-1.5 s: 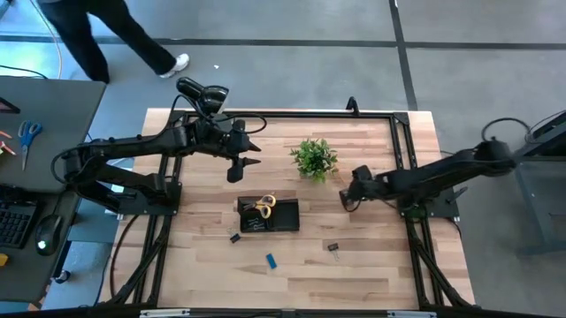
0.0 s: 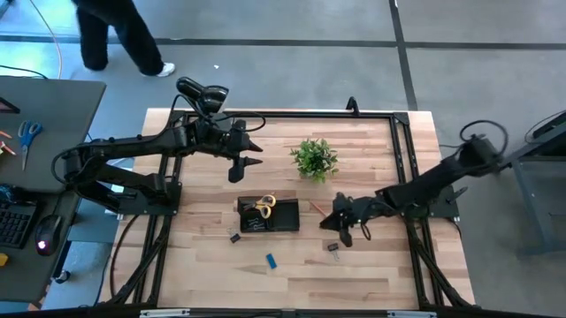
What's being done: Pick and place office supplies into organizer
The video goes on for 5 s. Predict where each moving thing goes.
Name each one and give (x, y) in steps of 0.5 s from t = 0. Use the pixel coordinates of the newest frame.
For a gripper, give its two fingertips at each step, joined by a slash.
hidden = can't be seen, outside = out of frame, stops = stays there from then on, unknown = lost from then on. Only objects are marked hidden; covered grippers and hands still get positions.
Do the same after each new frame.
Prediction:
orange pencil: (329, 219) (329, 219) (329, 219) (329, 219) (329, 219) (329, 219) (329, 219) (330, 218) (332, 217) (335, 207) (310, 211)
robot's left gripper: (262, 152)/(262, 161) (261, 153)/(261, 162) (262, 152)/(262, 161) (265, 155)/(265, 164) (266, 159)/(266, 168) (267, 159)/(267, 169) (267, 160)/(267, 169) (269, 162)/(269, 170) (269, 161)/(269, 170) (268, 161)/(268, 170) (255, 157)/(254, 167)
robot's right gripper: (320, 226)/(320, 224) (314, 225)/(314, 224) (311, 219)/(311, 218) (310, 214)/(310, 214) (329, 221)/(329, 221) (343, 227)/(343, 226) (339, 231)/(342, 226) (341, 226)/(342, 226) (342, 222)/(342, 222) (348, 215)/(348, 215) (327, 205)/(328, 205)

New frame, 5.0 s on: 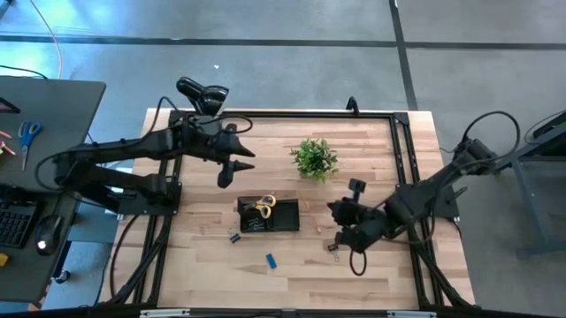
orange pencil: (310, 211) (308, 210) (307, 210) (309, 208) (313, 203) stops
robot's right gripper: (327, 205)/(328, 205) (320, 209)/(321, 207) (313, 224)/(316, 218) (311, 220)/(315, 214) (329, 215)/(331, 212) (344, 216)/(345, 215) (340, 215)/(342, 211) (335, 214)/(338, 210) (329, 210)/(332, 205) stops

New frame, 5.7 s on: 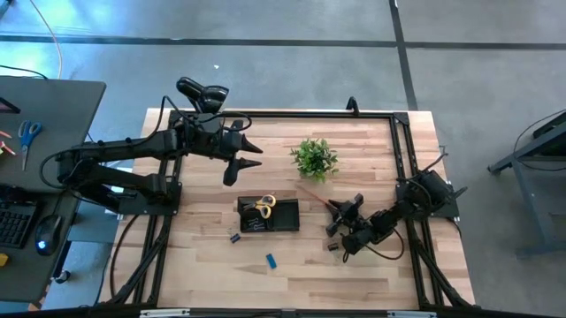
orange pencil: (318, 198) (314, 195) (309, 192) (296, 194) (270, 202) (262, 204) (259, 203) stops
robot's left gripper: (262, 153)/(261, 163) (262, 157)/(261, 167) (258, 156)/(257, 166) (243, 157)/(241, 167) (236, 163)/(233, 173) (234, 169)/(231, 179) (240, 162)/(237, 172) (240, 161)/(237, 172) (240, 160)/(238, 170) (241, 160)/(239, 171) (246, 165)/(242, 175)
robot's right gripper: (328, 203)/(330, 200) (326, 205)/(327, 205) (321, 200)/(321, 199) (305, 193)/(306, 192) (280, 203)/(280, 202) (277, 204)/(277, 203) (273, 200)/(273, 198) (265, 201)/(266, 194) (269, 214)/(270, 207) (272, 234)/(274, 226) (277, 255)/(280, 247)

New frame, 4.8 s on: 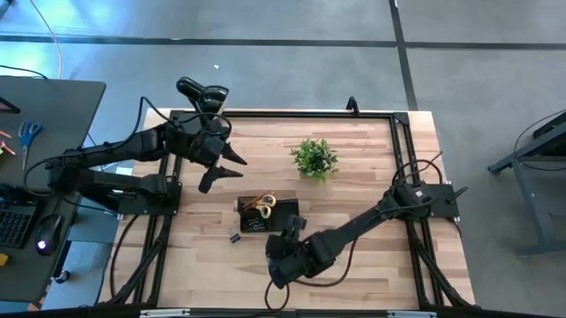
robot's left gripper: (246, 165)/(243, 175) (246, 165)/(242, 176) (244, 170)/(240, 180) (244, 172)/(238, 183) (245, 169)/(241, 179) (239, 193)/(236, 201) (225, 229)/(221, 238) (225, 240)/(219, 249) (229, 238)/(222, 247) (235, 231)/(225, 245) (238, 233)/(230, 244)
robot's right gripper: (274, 245)/(277, 237) (260, 280)/(260, 271) (264, 251)/(263, 243) (275, 242)/(275, 235) (310, 215)/(310, 208) (320, 216)/(320, 208) (320, 216)/(320, 208) (320, 213)/(319, 206) (321, 220)/(320, 213) (320, 218)/(320, 210) (320, 215)/(319, 208)

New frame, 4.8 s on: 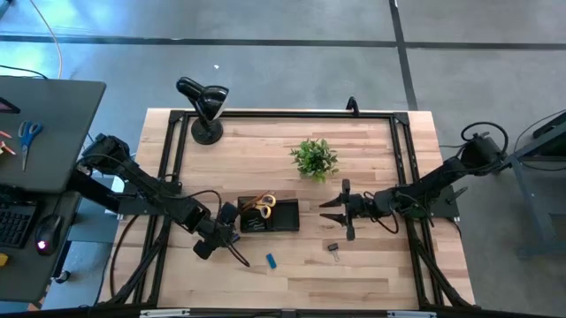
robot's left gripper: (235, 231)/(227, 242) (238, 234)/(230, 245) (237, 235)/(230, 245) (230, 242)/(222, 252) (219, 256)/(210, 266) (225, 252)/(217, 263) (227, 248)/(220, 258) (230, 245)/(220, 259) (230, 245)/(221, 258) (229, 247)/(224, 255) (236, 250)/(231, 257)

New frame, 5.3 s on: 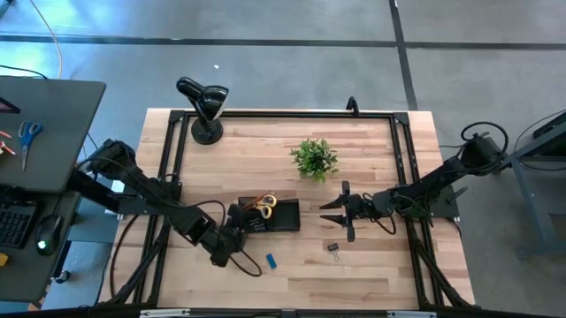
robot's left gripper: (248, 233)/(245, 241) (257, 222)/(256, 230) (259, 218)/(258, 226) (261, 220)/(260, 230) (261, 219)/(259, 233) (256, 245)/(253, 253) (247, 264)/(246, 265) (239, 268)/(238, 270) (240, 266)/(235, 274) stops
robot's right gripper: (320, 216)/(319, 209) (320, 216)/(319, 209) (320, 216)/(319, 209) (320, 216)/(319, 209) (320, 217)/(319, 209) (322, 226)/(322, 220) (313, 231)/(315, 224) (329, 249)/(333, 244) (325, 247)/(337, 238) (327, 251)/(340, 244) (328, 250)/(339, 244)

